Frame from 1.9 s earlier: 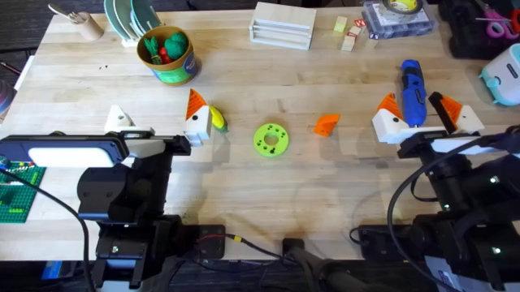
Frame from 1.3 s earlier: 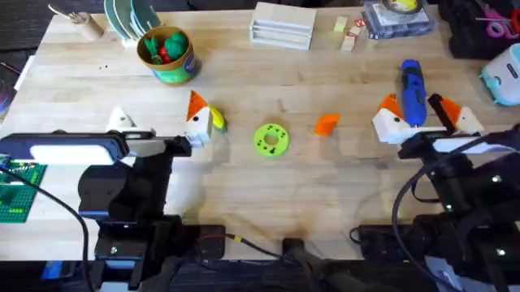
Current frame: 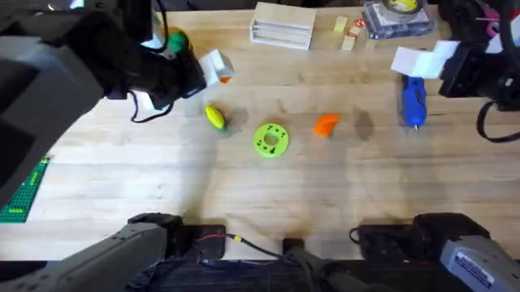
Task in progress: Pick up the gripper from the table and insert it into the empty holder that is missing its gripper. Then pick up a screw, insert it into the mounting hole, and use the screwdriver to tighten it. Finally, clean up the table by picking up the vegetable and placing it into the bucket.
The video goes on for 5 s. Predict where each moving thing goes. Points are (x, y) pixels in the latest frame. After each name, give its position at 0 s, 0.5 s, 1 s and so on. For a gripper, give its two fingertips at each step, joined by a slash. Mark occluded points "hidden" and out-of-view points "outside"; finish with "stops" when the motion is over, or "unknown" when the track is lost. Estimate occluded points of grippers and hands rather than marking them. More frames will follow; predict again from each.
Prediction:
left gripper: (154, 109)/(227, 82) (188, 116)/(249, 105) (197, 118)/(229, 114) (183, 88)/(233, 76) (122, 77)/(188, 54) (96, 80)/(174, 50) (82, 82)/(169, 52) (85, 85)/(176, 59) (88, 88)/(184, 66) (111, 90)/(195, 67) (103, 94)/(185, 74)

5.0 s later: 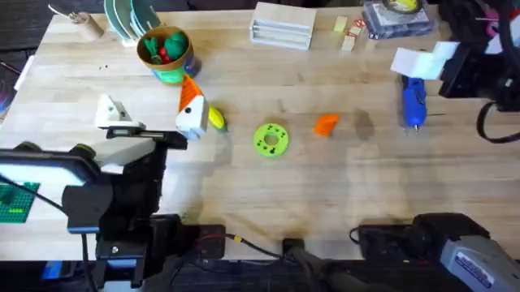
left gripper: (103, 94)/(185, 74) (137, 105)/(209, 97) (137, 104)/(209, 97) (137, 104)/(209, 97) (151, 103)/(221, 104) (173, 102)/(240, 117) (179, 104)/(245, 122) stops
right gripper: (396, 71)/(405, 76) (396, 71)/(405, 76) (396, 71)/(405, 76) (396, 71)/(405, 76) (396, 71)/(405, 76) (396, 71)/(405, 76) (396, 71)/(405, 76) (396, 71)/(405, 76) (393, 74)/(402, 79) (378, 88)/(388, 91) (358, 96)/(370, 97)

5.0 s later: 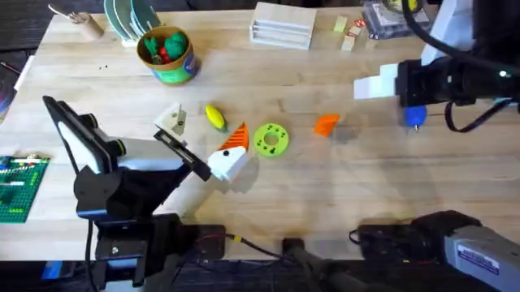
orange gripper fingertip: (327, 124) hidden hidden hidden hidden (327, 124) (330, 120) (377, 76) (327, 79) (269, 107) (248, 121)
left gripper: (179, 104)/(245, 122) (179, 104)/(245, 122) (179, 104)/(245, 122) (179, 104)/(245, 122) (179, 104)/(245, 122) (179, 104)/(245, 122) (179, 104)/(245, 122) (179, 104)/(245, 122) (183, 105)/(247, 125) (205, 113)/(262, 152) (213, 116)/(267, 163)
right gripper: (358, 96)/(370, 97) (334, 117)/(352, 109) (315, 134)/(337, 119) (318, 132)/(335, 119) (321, 130)/(332, 120) (323, 128)/(330, 121) (326, 123)/(333, 118) (376, 79)/(382, 81) (325, 77)/(330, 85) (267, 102)/(271, 112) (248, 115)/(252, 126)

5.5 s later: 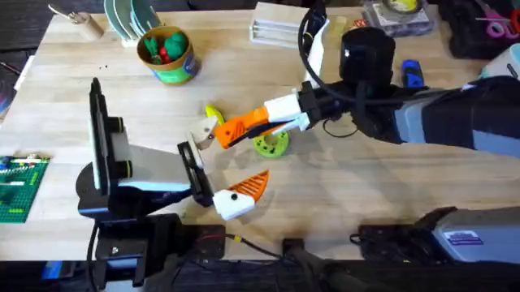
orange gripper fingertip: (235, 131) (230, 131) (216, 131) (212, 131) (208, 126) (207, 125) (213, 127) (218, 130) stops
left gripper: (216, 118)/(269, 170) (214, 117)/(268, 167) (208, 114)/(264, 160) (208, 115)/(264, 159) (204, 112)/(261, 154) (204, 112)/(259, 152) (220, 118)/(263, 159) (236, 125)/(266, 166) (246, 128)/(268, 170) stops
right gripper: (237, 124)/(243, 135) (233, 123)/(238, 133) (221, 123)/(226, 134) (215, 123)/(221, 134) (209, 116)/(215, 129) (208, 112)/(213, 125) (218, 101)/(224, 116) (228, 90)/(235, 106) (252, 56)/(260, 76) (291, 26)/(303, 44) (309, 62)/(322, 63)

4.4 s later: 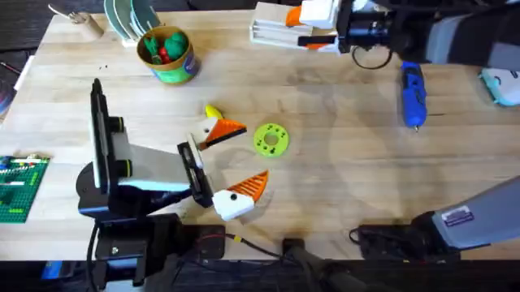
orange gripper fingertip: (221, 131) (221, 131) (221, 131) (221, 131) (221, 131) (218, 129) (213, 126) (212, 126) (212, 125) (208, 123) (206, 122)
left gripper: (246, 128)/(268, 170) (246, 128)/(268, 170) (246, 128)/(268, 170) (246, 128)/(268, 170) (246, 128)/(268, 170) (243, 125)/(267, 165) (238, 120)/(265, 157) (236, 118)/(264, 156) (235, 117)/(264, 155) (231, 114)/(262, 150) (228, 111)/(260, 146)
right gripper: (286, 19)/(298, 41) (310, 53)/(323, 54) (306, 100)/(321, 97) (282, 140)/(302, 127) (265, 152)/(284, 137) (262, 153)/(278, 140) (261, 155)/(274, 143) (263, 156)/(272, 145) (262, 154)/(270, 145) (261, 151)/(268, 144) (262, 149)/(267, 144)

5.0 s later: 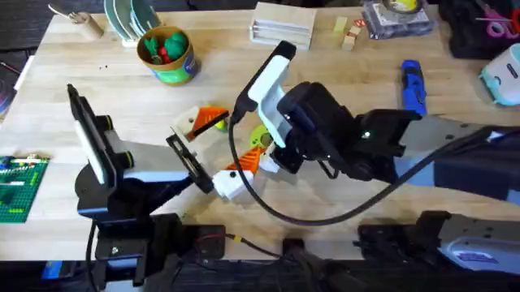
green ring-shaped screw holder: (266, 140) (262, 140) (275, 137) (280, 133) (285, 130) (287, 129) stops
right gripper: (262, 149)/(267, 144) (258, 148)/(263, 143) (266, 147)/(272, 141) (269, 143)/(276, 137) (272, 139)/(280, 133) (273, 136)/(281, 130) stops

